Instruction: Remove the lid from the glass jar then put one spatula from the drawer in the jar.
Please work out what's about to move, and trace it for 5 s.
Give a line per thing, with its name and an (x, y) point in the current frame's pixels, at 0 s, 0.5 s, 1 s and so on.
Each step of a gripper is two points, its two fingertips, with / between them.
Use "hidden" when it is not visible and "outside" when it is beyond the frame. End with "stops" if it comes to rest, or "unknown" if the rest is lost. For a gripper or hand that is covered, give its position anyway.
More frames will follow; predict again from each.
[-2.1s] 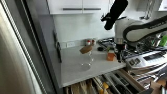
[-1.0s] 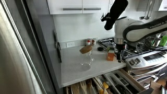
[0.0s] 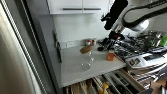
round cork lid: (86, 49) (86, 49) (86, 49) (86, 49) (86, 49) (86, 49) (86, 49) (86, 47) (90, 41) (95, 42) (96, 49)
gripper: (108, 50)/(102, 50) (105, 49)/(100, 47) (99, 46)/(93, 40) (95, 47)/(89, 40) (93, 49)/(88, 42) (92, 49)/(87, 43) (90, 49)/(87, 46) (89, 47)/(87, 44) (93, 39)/(92, 35) (99, 41)/(97, 39) (98, 50)/(97, 47)

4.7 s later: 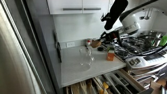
round cork lid: (96, 44) (96, 52) (96, 55) (97, 58) (98, 59) stops
green tea packet: (111, 49) hidden hidden hidden (115, 55) (115, 57) (115, 61) (115, 65) (115, 65) hidden hidden
gripper: (99, 44)/(98, 41) (98, 52)/(96, 50) (99, 56)/(97, 53) (101, 58)/(97, 54) (105, 59)/(98, 54) (109, 61)/(100, 58) (110, 62)/(100, 59) (107, 77)/(96, 73) (107, 83)/(96, 80) (109, 86)/(97, 82) (111, 90)/(100, 88)

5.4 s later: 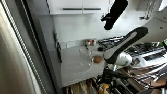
yellow spatula with wooden handle: (105, 91) (105, 91) hidden hidden hidden (124, 93) (127, 90) (132, 85) (136, 66) (120, 52) (114, 51)
gripper: (110, 93)/(99, 90) outside/(98, 91) outside outside outside outside (140, 93)/(136, 93) (139, 91)/(135, 91) (146, 70)/(143, 71) (125, 53)/(123, 54) (124, 53)/(122, 54)

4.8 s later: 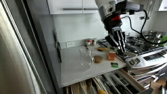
yellow spatula with wooden handle: (115, 51) (113, 49) (113, 45) (106, 49) (102, 41) (99, 41) (96, 42) (96, 44) (96, 44) (95, 46) (87, 54)
gripper: (123, 53)/(121, 54) (121, 51)/(119, 52) (122, 43)/(121, 45) (113, 49)/(112, 51) (109, 40)/(109, 41) (105, 39)/(105, 41) (102, 39)/(103, 41) (101, 40)/(102, 42) (101, 41)/(101, 42) (101, 42)/(101, 44) (99, 41)/(101, 45)

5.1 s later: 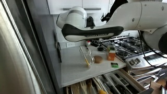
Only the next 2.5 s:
gripper: (99, 40)/(101, 45) (100, 35)/(102, 42) (101, 28)/(100, 32) (93, 21)/(88, 24) (96, 21)/(91, 23) (105, 30)/(101, 34)

